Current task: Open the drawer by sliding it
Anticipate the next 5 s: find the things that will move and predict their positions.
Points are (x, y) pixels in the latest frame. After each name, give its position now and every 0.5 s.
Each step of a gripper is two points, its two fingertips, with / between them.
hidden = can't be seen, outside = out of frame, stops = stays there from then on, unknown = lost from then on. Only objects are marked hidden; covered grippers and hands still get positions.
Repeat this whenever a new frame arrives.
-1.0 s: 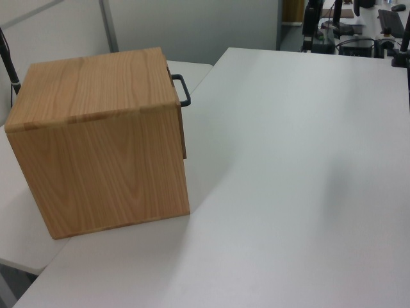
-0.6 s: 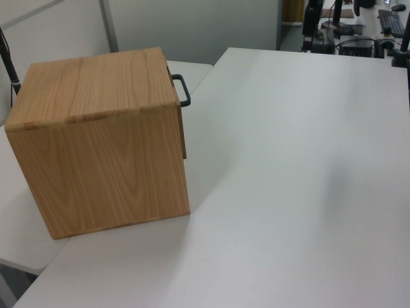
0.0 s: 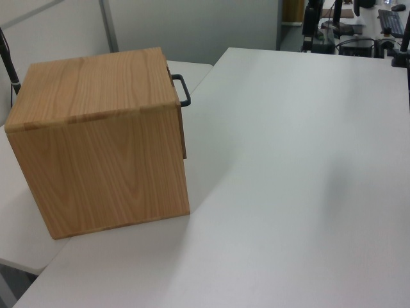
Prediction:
wooden drawer with black handle: (131, 108) (131, 108) (131, 108) (131, 108) (130, 108) (129, 108) (129, 108) (130, 108) (148, 106) (188, 100) (214, 97)
gripper: (312, 37)/(307, 50) (312, 37)/(307, 50) (300, 44)/(290, 55) (244, 66)/(218, 59) (203, 87)/(193, 80) (193, 91)/(183, 85) (189, 86)/(179, 78) (180, 92)/(175, 89) (198, 91)/(193, 88) (238, 86)/(234, 85) (263, 83)/(259, 83)

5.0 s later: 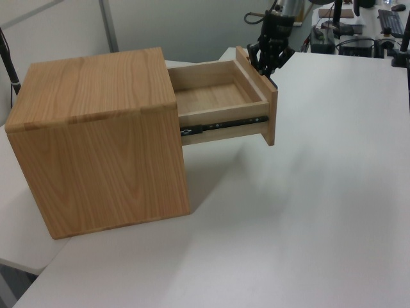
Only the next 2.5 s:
gripper: (264, 83)/(260, 83) (278, 82)/(264, 82) (294, 57)/(266, 57) (311, 46)/(289, 55) (308, 40)/(298, 53) (307, 41)/(299, 54)

